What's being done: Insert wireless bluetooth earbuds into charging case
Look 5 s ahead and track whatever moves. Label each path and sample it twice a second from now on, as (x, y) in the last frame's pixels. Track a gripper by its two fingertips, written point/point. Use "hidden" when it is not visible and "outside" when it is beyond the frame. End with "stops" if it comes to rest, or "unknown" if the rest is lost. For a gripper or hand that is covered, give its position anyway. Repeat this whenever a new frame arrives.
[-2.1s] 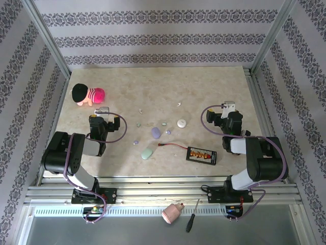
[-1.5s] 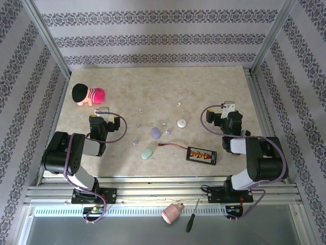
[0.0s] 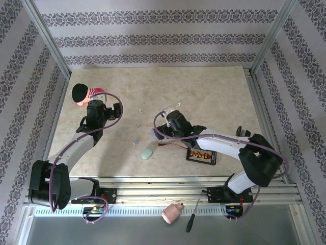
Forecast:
purple earbud charging case: (156, 133) (156, 133) (156, 132) (156, 130) (158, 119) (154, 117) (151, 118) (150, 121) (148, 124) stops
robot's left gripper: (100, 105)/(118, 104) (100, 110)/(118, 109) (100, 110)/(118, 108) (101, 111)/(119, 110) (116, 104)/(131, 109) (138, 112)/(144, 127) (147, 118)/(149, 133) (150, 123)/(149, 134) (150, 123)/(150, 135) (150, 124)/(150, 135) (150, 126)/(150, 132)
robot's right gripper: (156, 127)/(171, 120) (148, 132)/(159, 128) (151, 136)/(158, 132) (153, 134)/(158, 131) (158, 122)/(161, 118) (156, 120)/(157, 116) (152, 125)/(152, 120) (151, 128)/(150, 123) stops

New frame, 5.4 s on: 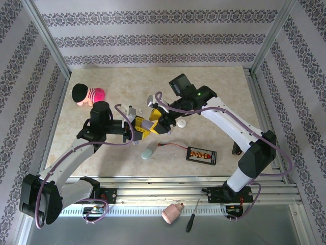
purple earbud charging case: (147, 125) (148, 124) (148, 122) (147, 117) (144, 115) (140, 115) (140, 115) (139, 115) (132, 113) (122, 110) (116, 108)
robot's left gripper: (150, 127)/(150, 133) (150, 128)/(149, 134) (150, 126)/(149, 132) (149, 118)/(150, 124) (147, 118)/(149, 125) (141, 117)/(144, 123) (142, 116)/(144, 122) (142, 117)/(144, 123) (136, 116)/(139, 122) (123, 112)/(127, 116) (117, 109)/(122, 114)
robot's right gripper: (150, 129)/(149, 119) (152, 122)/(153, 111) (156, 121)/(158, 105) (177, 98)/(187, 93) (169, 120)/(179, 122) (157, 135)/(167, 138) (160, 127)/(168, 131) (158, 123)/(165, 126) (162, 123)/(171, 122) (160, 124)/(166, 119) (160, 132)/(164, 127)

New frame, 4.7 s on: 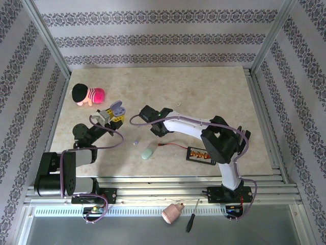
purple earbud charging case: (118, 109) (116, 108) (116, 109) (116, 109) (117, 111) (122, 112) (131, 114) (141, 116) (143, 117) stops
purple earbud: hidden hidden hidden hidden hidden hidden (170, 126) (167, 121) (155, 119) (149, 120) (148, 120)
robot's left gripper: (119, 110)/(124, 115) (117, 109)/(122, 114) (117, 110)/(122, 114) (118, 111)/(122, 115) (118, 111)/(123, 116) (122, 112)/(126, 117) (134, 115)/(136, 120) (143, 118)/(145, 123) (145, 119)/(147, 125) stops
robot's right gripper: (160, 129)/(165, 124) (159, 131)/(163, 127) (160, 131)/(163, 127) (161, 131)/(163, 128) (164, 129)/(165, 127) (165, 125)/(166, 124) (168, 125)/(169, 125) (166, 115)/(167, 115) (153, 115)/(154, 115) (147, 115)/(148, 115) (147, 116)/(148, 115)

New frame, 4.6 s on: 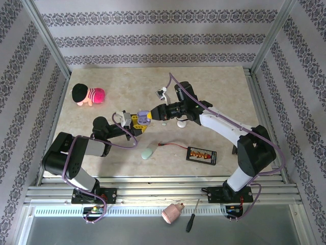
purple earbud charging case: (144, 118) (144, 118) (144, 118) (136, 113) (129, 109) (121, 105) (114, 103) (113, 102) (112, 102) (109, 101) (107, 101)
purple earbud: (148, 120) (148, 120) (147, 121) (140, 116) (132, 111) (124, 106) (118, 104) (117, 104) (116, 104) (113, 103) (111, 102)
robot's left gripper: (146, 120)/(147, 126) (146, 120)/(147, 126) (146, 120)/(147, 126) (146, 119)/(147, 125) (136, 113)/(138, 118) (123, 106)/(126, 111) (116, 104)/(120, 108) (115, 104)/(119, 108) (114, 104)/(119, 108) (111, 103)/(115, 107) (108, 103)/(113, 106)
robot's right gripper: (147, 115)/(148, 115) (147, 116)/(148, 116) (146, 118)/(147, 117) (145, 117)/(149, 115) (156, 115)/(162, 115) (143, 129)/(148, 130) (132, 143)/(137, 143) (131, 142)/(135, 143) (132, 138)/(136, 137) (132, 141)/(139, 137) (129, 142)/(135, 137)

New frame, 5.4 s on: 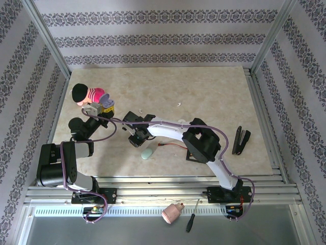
purple earbud charging case: (106, 101) (106, 101) (107, 101) (107, 102) (107, 102) (107, 102) (106, 102) (106, 102) (106, 102) (118, 103) (131, 105)
purple earbud: (111, 102) (111, 102) (111, 103) (111, 103) (112, 103) (111, 103) (111, 103) (111, 104) (111, 104) (122, 105) (135, 107)
robot's left gripper: (108, 103)/(113, 106) (108, 103)/(113, 106) (109, 103)/(113, 106) (109, 103)/(114, 106) (109, 104)/(114, 107) (109, 104)/(114, 107) (108, 104)/(113, 107) (108, 104)/(113, 107) (108, 104)/(113, 107) (112, 105)/(116, 108) (134, 107)/(137, 112)
robot's right gripper: (132, 142)/(136, 139) (138, 140)/(141, 137) (161, 137)/(164, 135) (166, 136)/(171, 133) (169, 135)/(174, 131) (166, 129)/(172, 125) (165, 129)/(171, 126) (166, 133)/(170, 131) (167, 133)/(169, 132) (166, 129)/(168, 128) (154, 111)/(156, 111)

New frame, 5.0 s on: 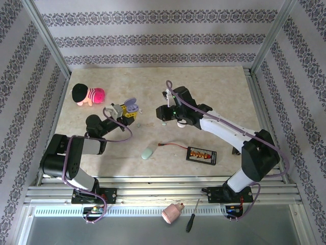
purple earbud charging case: (131, 105) (139, 106) (141, 107) (142, 107) (142, 107) (143, 107) (143, 108) (143, 109) (143, 106) (146, 105) (148, 105)
purple earbud: (135, 107) (142, 108) hidden hidden hidden (147, 109) hidden hidden hidden hidden hidden
robot's left gripper: (133, 107)/(137, 112) (141, 107)/(144, 112) (144, 109)/(147, 114) (144, 108)/(147, 113) (144, 108)/(147, 113) (144, 108)/(147, 113) (145, 109)/(147, 114) (144, 107)/(147, 113) (143, 105)/(147, 110) (144, 104)/(147, 109) (143, 102)/(149, 112)
robot's right gripper: (154, 111)/(157, 111) (142, 106)/(144, 105) (137, 108)/(139, 107) (137, 109)/(139, 108) (137, 108)/(142, 106) (143, 101)/(154, 97) (140, 98)/(151, 98) (144, 102)/(153, 105) (143, 99)/(146, 104) (144, 102)/(145, 105) (146, 103)/(147, 105)

